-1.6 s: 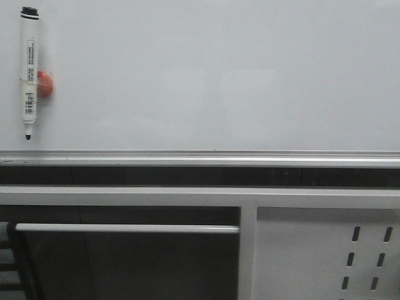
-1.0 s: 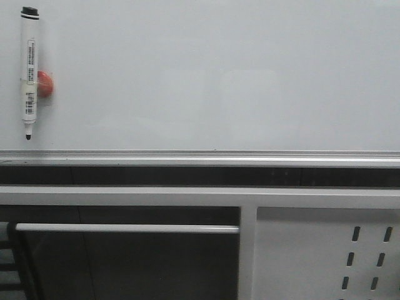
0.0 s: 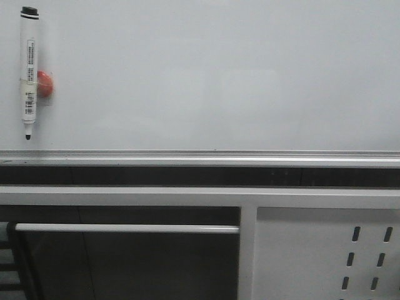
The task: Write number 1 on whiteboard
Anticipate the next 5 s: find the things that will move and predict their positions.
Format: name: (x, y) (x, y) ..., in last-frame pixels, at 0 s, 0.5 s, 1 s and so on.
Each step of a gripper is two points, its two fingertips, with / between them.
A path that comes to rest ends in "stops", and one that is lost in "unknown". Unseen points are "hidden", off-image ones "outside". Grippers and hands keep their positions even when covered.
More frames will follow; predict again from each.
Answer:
left gripper: outside outside outside outside outside outside outside outside (23, 100)/(10, 97) (33, 101)/(15, 96) (34, 112)/(16, 109)

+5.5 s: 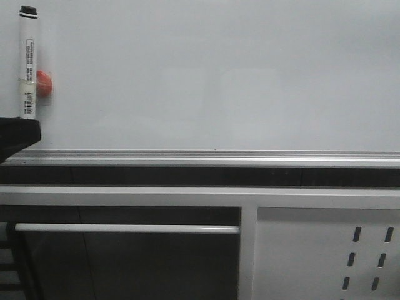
white marker with taped red magnet: (31, 74) (31, 74) (31, 74) (31, 74) (43, 78) (74, 90) (61, 99) (83, 122) (107, 145) (130, 139) (156, 115)
left gripper: (39, 131)/(23, 128) (45, 128)/(29, 125) (48, 120)/(32, 117) (50, 112)/(35, 109) (62, 113)/(47, 109) (91, 131)/(75, 123) (67, 149)/(53, 130) (78, 166)/(67, 145) (90, 183)/(82, 162) (112, 176)/(104, 154) (137, 155)/(129, 130)
right gripper: outside outside outside outside outside outside outside outside (216, 62)/(234, 67) (185, 55)/(224, 67) (165, 66)/(215, 78)

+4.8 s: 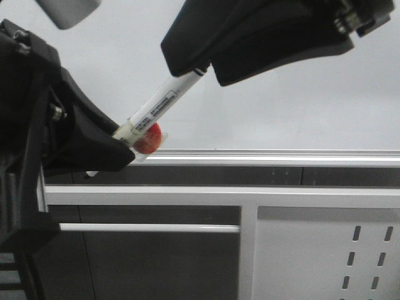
white marker with taped red magnet: (149, 120) (168, 107) (175, 105) (180, 102) (180, 99) (181, 97) (184, 75) (211, 24) (252, 42) (263, 58) (274, 60)
left gripper: (130, 159)/(122, 136) (151, 148)/(142, 121) (158, 145)/(150, 118) (165, 145)/(156, 114) (168, 149)/(154, 108) (155, 151)/(123, 94) (66, 42)/(44, 19) outside outside outside outside
right gripper: (168, 61)/(219, 74) (158, 76)/(209, 86) (158, 79)/(209, 88) (160, 82)/(207, 90) (166, 80)/(200, 87) (173, 81)/(198, 85) (178, 60)/(202, 65) (213, 11)/(236, 12) (260, 22)/(281, 27) (273, 41)/(292, 45) (284, 47)/(301, 53)

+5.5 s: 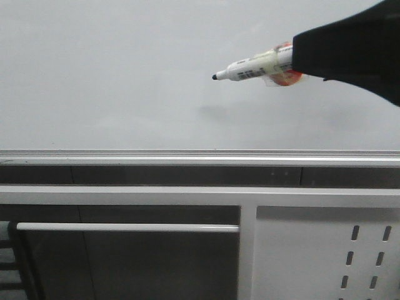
white marker with taped red magnet: (284, 62) (285, 30) (291, 7) (270, 4) (285, 2) (293, 1) (294, 1) (278, 5) (272, 8) (273, 28) (273, 61)
right gripper: (294, 54)/(310, 61) (296, 24)/(311, 33) (301, 2)/(315, 9) (298, 19)/(275, 4) (301, 8)/(287, 1) (305, 2)/(295, 0) (306, 1)/(296, 0) (279, 9)/(284, 4) (264, 15)/(279, 8) (261, 38)/(275, 27) (257, 72)/(268, 57)

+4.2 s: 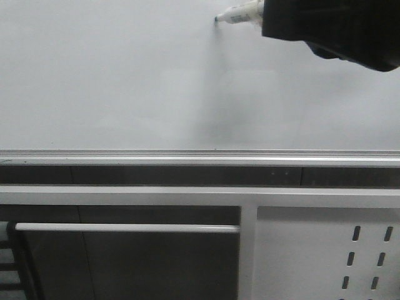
white marker with taped red magnet: (273, 9) (273, 41) (273, 74) (264, 97) (233, 123) (199, 143) (200, 115) (213, 101) (203, 115) (180, 113) (167, 112)
left gripper: outside outside outside outside outside outside outside outside outside (94, 136)/(103, 61) (116, 148)/(125, 87)
right gripper: (264, 17)/(279, 9) (259, 51)/(272, 39) (255, 85)/(266, 69) (242, 116)/(253, 94) (220, 143)/(230, 117) (198, 153)/(209, 132) (191, 103)/(214, 107) (207, 86)/(232, 93) (197, 97)/(224, 105) (172, 93)/(202, 101) (157, 92)/(190, 99)

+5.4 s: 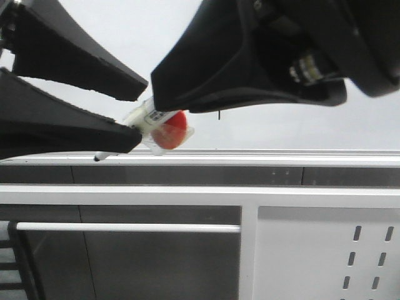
white marker with taped red magnet: (164, 112) (175, 104) (174, 82) (180, 81) (181, 81) (177, 82) (179, 71) (166, 52) (153, 34) (118, 35) (66, 28)
left gripper: (136, 141)/(142, 91) (135, 139)/(139, 91) (134, 149)/(133, 99) (146, 120)/(148, 74) (151, 115)/(153, 69) (151, 115)/(153, 69) (152, 103)/(154, 74) (146, 84)/(143, 61) (141, 65)/(131, 48) (114, 67)/(101, 56) (71, 61)/(55, 56)
right gripper: (154, 92)/(187, 99) (167, 86)/(198, 92) (168, 59)/(200, 69) (175, 59)/(206, 68) (176, 59)/(208, 68) (172, 59)/(204, 69) (173, 48)/(204, 59) outside outside outside (296, 25)/(345, 36)

